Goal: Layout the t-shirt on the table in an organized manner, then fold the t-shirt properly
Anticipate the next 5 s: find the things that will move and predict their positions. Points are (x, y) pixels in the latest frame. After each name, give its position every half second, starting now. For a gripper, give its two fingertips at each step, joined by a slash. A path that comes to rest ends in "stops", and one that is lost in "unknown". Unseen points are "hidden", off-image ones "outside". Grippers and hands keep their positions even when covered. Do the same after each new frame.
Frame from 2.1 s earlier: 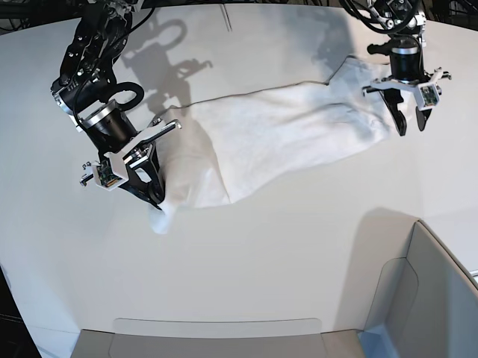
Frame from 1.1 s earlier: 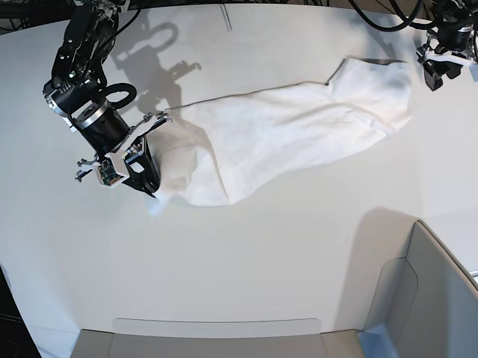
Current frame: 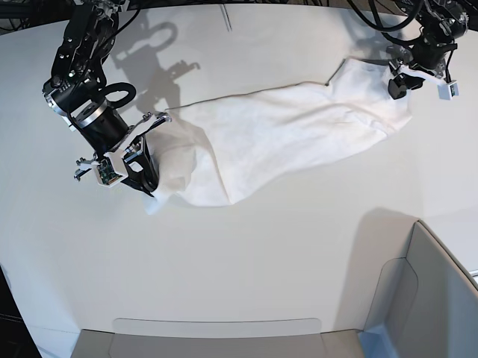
white printed t-shirt: (271, 136) (277, 131) (286, 143) (297, 174) (305, 187) (293, 200) (279, 213) stops
robot's left gripper: (401, 85)/(385, 91) (394, 84)/(394, 85) outside outside outside (426, 237)/(423, 251) (424, 207)/(415, 219) (408, 166)/(399, 174) (401, 154)/(392, 163) (397, 161)/(388, 169) (395, 157)/(386, 165)
robot's right gripper: (152, 195)/(150, 196) (151, 196)/(150, 197) (158, 237)/(157, 237) (122, 285)/(121, 286) (128, 283)/(127, 283) (144, 295)/(133, 293) (170, 258)/(152, 262) (188, 180)/(170, 193) (169, 181)/(155, 196) (187, 176)/(175, 192) (172, 198)/(171, 199)

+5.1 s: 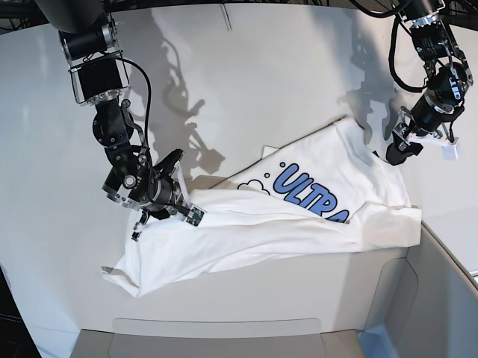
white printed t-shirt: (276, 211) (278, 212) (278, 212) (278, 212) (278, 212) (278, 208) (272, 188) (263, 169) stops
robot's left gripper: (395, 156)/(386, 164) (363, 167)/(350, 170) (392, 137)/(375, 143) (360, 124)/(345, 131) (342, 131)/(325, 137) (329, 123)/(327, 124) (371, 75)/(369, 75) (391, 65)/(389, 65) (390, 66)/(388, 65) (390, 66)/(388, 66) (390, 72)/(388, 71)
robot's right gripper: (174, 209)/(174, 210) (181, 235)/(180, 236) (175, 240)/(174, 241) (177, 244)/(176, 245) (176, 244)/(175, 245) (176, 254)/(175, 255) (172, 261)/(170, 262) (151, 311)/(150, 312) (145, 335)/(131, 336) (155, 298)/(141, 301) (162, 246)/(146, 253)

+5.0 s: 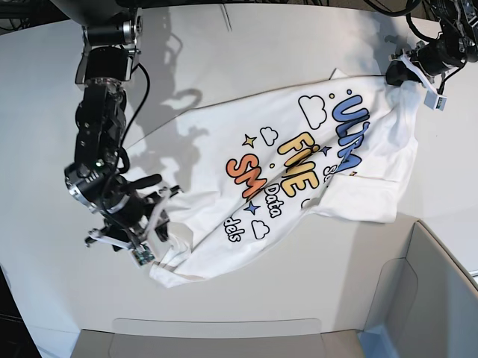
white printed t-shirt: (263, 169) (263, 169) (263, 169) (263, 169) (263, 169) (264, 169) (266, 169) (264, 169) (263, 177) (262, 191) (252, 198)
robot's left gripper: (390, 72)/(388, 71) (390, 72)/(388, 71) (390, 72)/(388, 71) (390, 72)/(388, 71) (390, 72)/(388, 71) (390, 76)/(388, 75) (390, 76)/(388, 75) (390, 76)/(388, 75) (396, 92)/(394, 91) (448, 120)/(447, 120) (412, 172)/(409, 172)
robot's right gripper: (162, 246)/(146, 253) (82, 169)/(68, 172) (94, 163)/(81, 164) (118, 178)/(105, 179) (95, 178)/(82, 178) (101, 181)/(90, 180) (132, 186)/(121, 187) (132, 173)/(131, 174) (91, 189)/(90, 189) (97, 197)/(95, 198) (90, 205)/(89, 204)

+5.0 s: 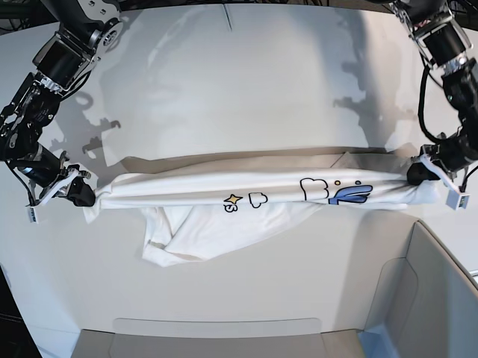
robot's left gripper: (412, 172)/(409, 172) (398, 189)/(381, 185) (401, 217)/(384, 217) (389, 144)/(371, 141) (353, 155)/(336, 151) (341, 165)/(324, 161) (360, 172)/(343, 169) (411, 162)/(398, 168) (412, 177)/(399, 184) (399, 182)/(388, 188) (397, 206)/(393, 208)
robot's right gripper: (90, 205)/(89, 204) (95, 194)/(94, 193) (96, 189)/(95, 189) (104, 189)/(103, 189) (103, 190)/(102, 190) (103, 190)/(102, 190) (103, 190)/(101, 190) (103, 188)/(102, 188) stops

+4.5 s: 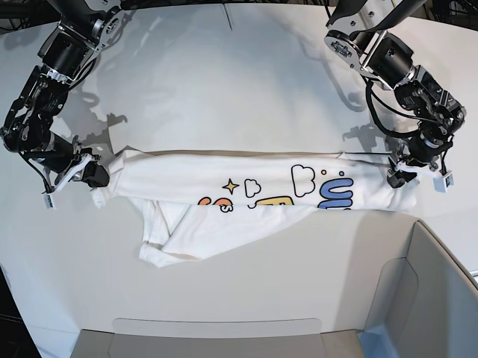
robot's left gripper: (399, 182)/(388, 188) (397, 206)/(393, 208) (363, 263)/(360, 265) (374, 255)/(367, 271) (396, 255)/(382, 268) (382, 184)/(368, 187) (343, 182)/(329, 181) (349, 186)/(335, 186) (353, 176)/(339, 177) stops
robot's right gripper: (103, 185)/(102, 185) (103, 185)/(102, 185) (104, 185)/(103, 184) (105, 176)/(104, 176) stops

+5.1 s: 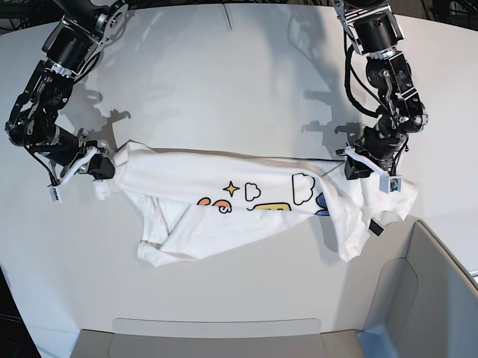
white printed t-shirt: (260, 199) (260, 199) (260, 198) (260, 196) (261, 184) (261, 172) (265, 165) stops
robot's left gripper: (349, 179)/(339, 179) (320, 177)/(316, 176) (354, 186)/(353, 186) (394, 208)/(392, 208) (442, 183)/(440, 183) (458, 85)/(458, 85) (427, 59)/(424, 60) (378, 83)/(362, 83) (368, 89)/(354, 90) (367, 85)/(354, 88) (342, 94)/(328, 94)
robot's right gripper: (108, 177)/(107, 177) (109, 177)/(108, 177) (109, 177)/(107, 177) (108, 177)/(107, 177) (105, 181)/(103, 181) (110, 167)/(109, 167) (131, 149)/(130, 150) (131, 145)/(130, 145) stops

